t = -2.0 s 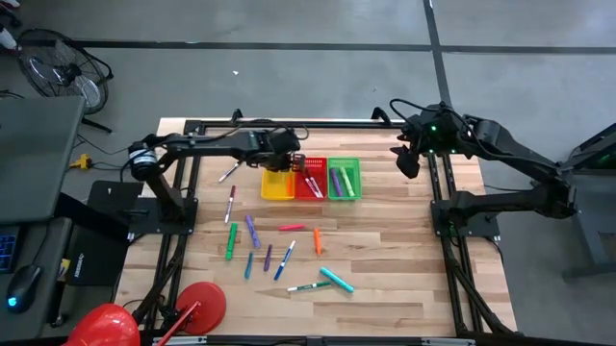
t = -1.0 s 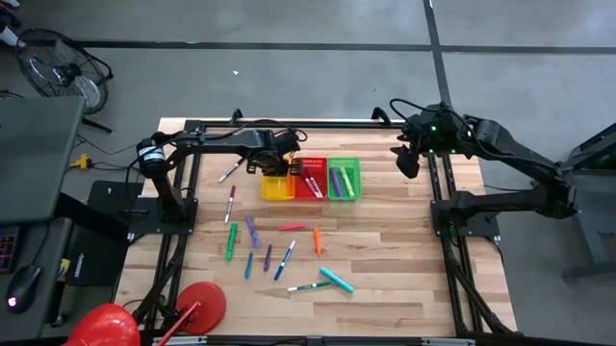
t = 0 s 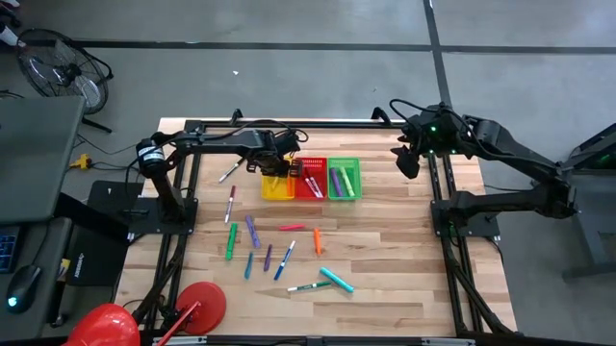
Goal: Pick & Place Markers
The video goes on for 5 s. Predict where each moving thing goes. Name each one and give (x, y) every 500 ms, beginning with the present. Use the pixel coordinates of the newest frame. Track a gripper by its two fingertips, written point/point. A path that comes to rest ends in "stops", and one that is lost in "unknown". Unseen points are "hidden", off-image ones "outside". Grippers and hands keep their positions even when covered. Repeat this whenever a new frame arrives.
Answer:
robot's left gripper: (280, 173)/(285, 173) (286, 181)/(290, 182) (295, 204)/(299, 205) (305, 205)/(309, 205) (316, 210)/(322, 211) (310, 220)/(319, 223) (318, 227)/(327, 232) (313, 241)/(324, 242) (313, 243)/(323, 243) (314, 237)/(324, 237) (313, 237)/(323, 237)
robot's right gripper: (392, 150)/(397, 141) (396, 153)/(401, 144) (396, 153)/(402, 144) (395, 153)/(402, 144) (395, 154)/(401, 145) (397, 156)/(403, 147) (404, 161)/(411, 154) stops

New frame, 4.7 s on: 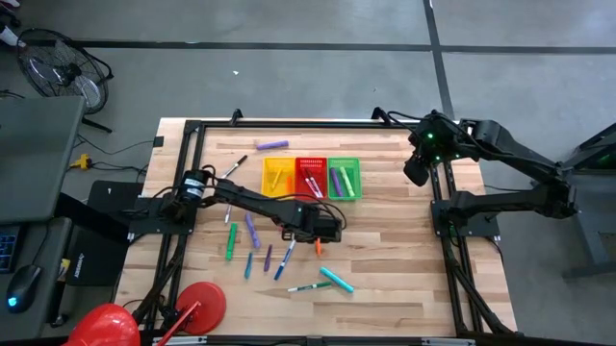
robot's left gripper: (313, 236)/(323, 236) (313, 240)/(323, 240) (311, 242)/(320, 242) (312, 245)/(315, 245) (310, 246)/(313, 246) (311, 245)/(314, 245) (320, 237)/(322, 238) (323, 220)/(325, 221) (330, 191)/(332, 191) (310, 165)/(312, 166) (301, 152)/(304, 153)
robot's right gripper: (406, 163)/(412, 155) (406, 163)/(412, 155) (406, 164)/(413, 155) (407, 163)/(413, 154) (406, 163)/(412, 154) (406, 163)/(412, 154) (409, 164)/(414, 154) (423, 167)/(428, 158) (438, 175)/(442, 164) (439, 176)/(442, 166) (436, 172)/(440, 162)

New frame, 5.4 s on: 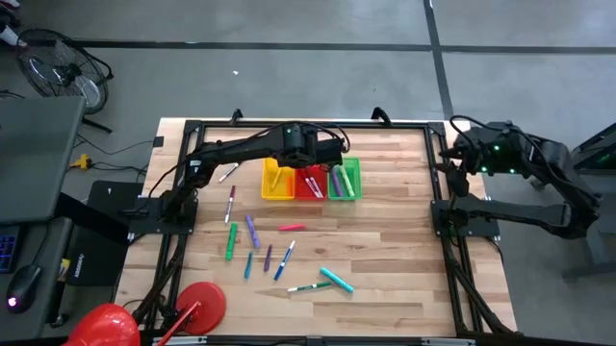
orange marker: hidden hidden (382, 166) (378, 170) (370, 154) (336, 147) hidden hidden hidden (281, 177) (281, 179)
robot's left gripper: (303, 149)/(306, 150) (339, 150)/(342, 151) (382, 166)/(384, 167) (380, 168)/(382, 168) (369, 153)/(370, 154) (337, 146)/(339, 147) (299, 166)/(300, 166) (277, 166)/(280, 166) (278, 175)/(280, 175) (278, 179)/(281, 179) (276, 179)/(284, 179)
robot's right gripper: (431, 166)/(436, 156) (429, 167)/(433, 157) (428, 172)/(432, 161) (429, 173)/(432, 162) (429, 172)/(432, 161) (429, 168)/(433, 158) (428, 165)/(432, 155) (420, 161)/(425, 151) stops

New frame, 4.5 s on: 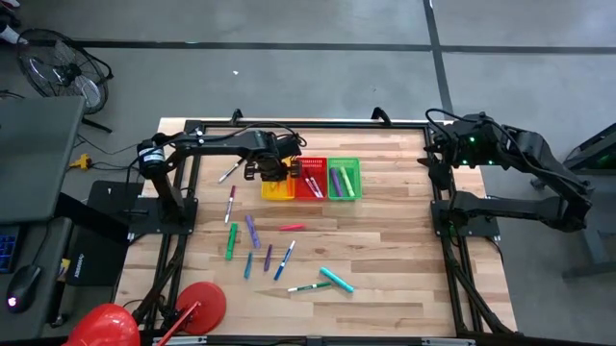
robot's left gripper: (278, 179)/(281, 179) (276, 179)/(284, 179) (288, 171)/(296, 172) (295, 168)/(303, 170) (300, 190)/(307, 192) (289, 196)/(295, 200) (284, 199)/(289, 206) (289, 205)/(292, 213) (290, 206)/(293, 215) (290, 210)/(293, 218) (290, 212)/(293, 221)
robot's right gripper: (417, 161)/(422, 151) (418, 161)/(423, 152) (420, 164)/(424, 154) (427, 177)/(430, 167) (414, 216)/(413, 208) (385, 229)/(383, 221) (350, 259)/(352, 250) (343, 274)/(347, 264) (339, 281)/(345, 271) (336, 283)/(340, 272) (343, 283)/(348, 270)

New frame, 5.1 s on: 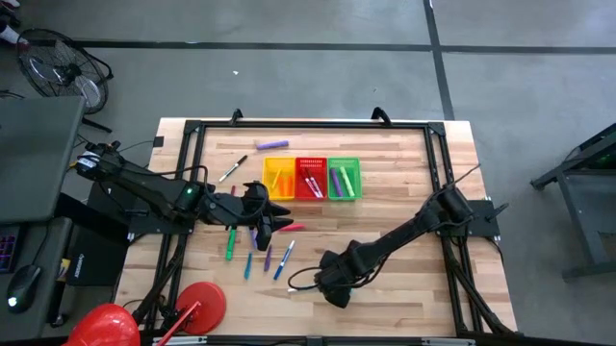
thick turquoise marker: hidden hidden (336, 280) (336, 280) (340, 271) (346, 249) (351, 227) (349, 204) (348, 181) (346, 169) (344, 174)
robot's left gripper: (290, 212)/(293, 221) (290, 213)/(293, 222) (290, 213)/(292, 222) (290, 213)/(292, 222) (290, 213)/(292, 222) (290, 213)/(292, 222) (290, 210)/(293, 219) (294, 180)/(298, 187) (297, 157)/(301, 163) (295, 144)/(299, 150) (294, 146)/(298, 152)
robot's right gripper: (342, 284)/(348, 269) (338, 281)/(342, 266) (341, 277)/(343, 264) (342, 273)/(342, 269) (343, 272)/(343, 269) (349, 250)/(350, 247) (357, 223)/(358, 220) (368, 192)/(369, 189) (350, 181)/(352, 179) (340, 173)/(343, 173) (343, 177)/(346, 177)

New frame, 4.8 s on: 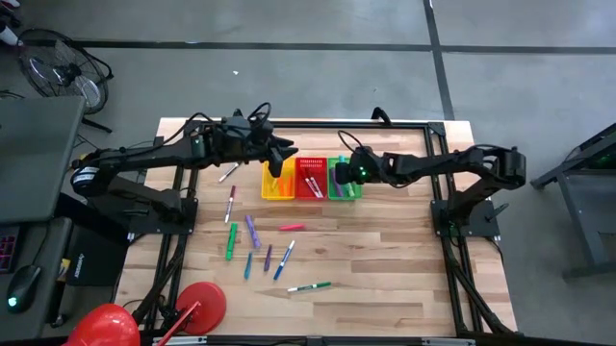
robot's left gripper: (294, 143)/(298, 149) (294, 149)/(298, 155) (294, 151)/(297, 158) (294, 152)/(297, 159) (297, 159)/(301, 165) (315, 191)/(317, 197) (333, 206)/(335, 214) (334, 214)/(336, 223) (319, 231)/(321, 241) (313, 256)/(314, 271) (306, 267)/(306, 282)
robot's right gripper: (340, 174)/(343, 174) (344, 180)/(347, 180) (342, 181)/(348, 180) (349, 175)/(354, 173) (366, 192)/(370, 187) (383, 212)/(385, 206) (393, 224)/(394, 217) (403, 217)/(405, 209) (403, 216)/(405, 209) (403, 217)/(405, 210) (399, 225)/(401, 218)

